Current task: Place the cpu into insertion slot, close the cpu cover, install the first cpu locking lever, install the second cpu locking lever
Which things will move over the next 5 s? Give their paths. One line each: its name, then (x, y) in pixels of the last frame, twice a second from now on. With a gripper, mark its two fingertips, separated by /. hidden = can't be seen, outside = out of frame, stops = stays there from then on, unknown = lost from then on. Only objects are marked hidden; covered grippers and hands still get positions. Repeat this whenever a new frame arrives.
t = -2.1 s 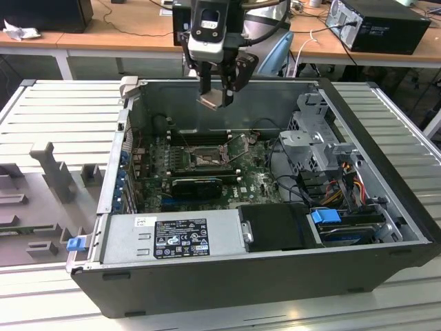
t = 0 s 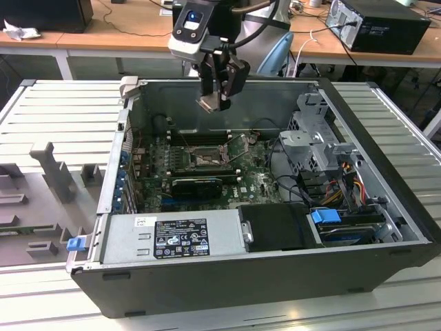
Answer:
square silver CPU: (212, 101) (212, 102) (212, 102) (212, 103) (213, 105) (213, 106) (213, 108) (214, 110) (215, 111) stops
gripper: (222, 110)/(209, 97) (222, 110)/(209, 98) (222, 111)/(209, 98) (222, 112)/(209, 99) (221, 113)/(210, 100) (221, 116)/(211, 102) (220, 117)/(212, 103) (220, 119)/(213, 105) (219, 120)/(214, 106) stops

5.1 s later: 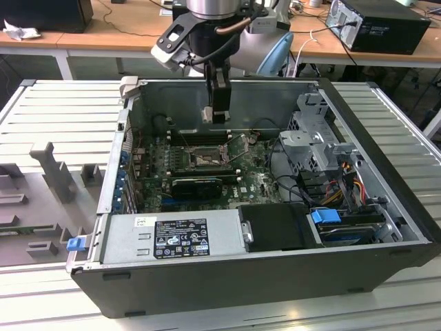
square silver CPU: (216, 115) (215, 116) (215, 117) (215, 118) (215, 119) (215, 119) (215, 120) (214, 121) (214, 123) (214, 125) (213, 128)
gripper: (218, 124)/(215, 109) (218, 124)/(215, 110) (217, 125)/(216, 110) (217, 126)/(216, 111) (217, 127)/(215, 113) (217, 128)/(215, 114) (216, 129)/(215, 114) (216, 129)/(215, 115) (216, 130)/(214, 115) (216, 131)/(214, 116) (215, 135)/(214, 121)

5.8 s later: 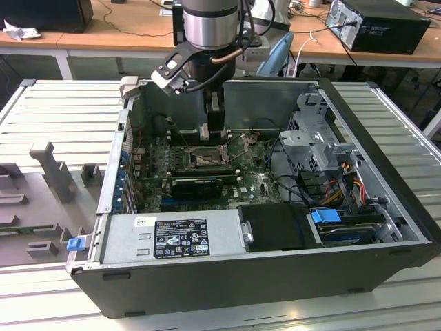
square silver CPU: (213, 132) (213, 133) (212, 135) (212, 136) (212, 138) (212, 139) (212, 140) (212, 142) (212, 143) (211, 145) (210, 148)
gripper: (214, 140)/(213, 126) (215, 142)/(212, 127) (214, 143)/(212, 129) (214, 146)/(212, 131) (214, 147)/(211, 132) (214, 147)/(211, 133) (214, 148)/(211, 134) (214, 149)/(211, 135) (213, 152)/(211, 137) (212, 154)/(210, 139) (212, 157)/(210, 143)

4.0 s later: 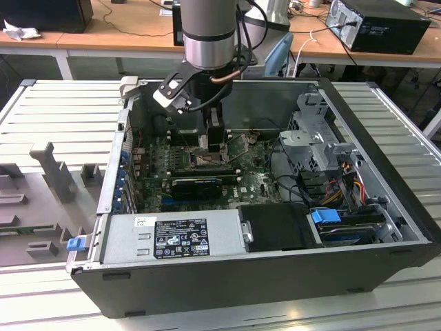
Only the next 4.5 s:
square silver CPU: (212, 143) (211, 145) (210, 148) (209, 150) (209, 152) stops
gripper: (213, 152)/(211, 137) (212, 154)/(210, 139) (212, 157)/(210, 143) (211, 160)/(209, 146) (210, 161)/(208, 147) (210, 162)/(208, 148) stops

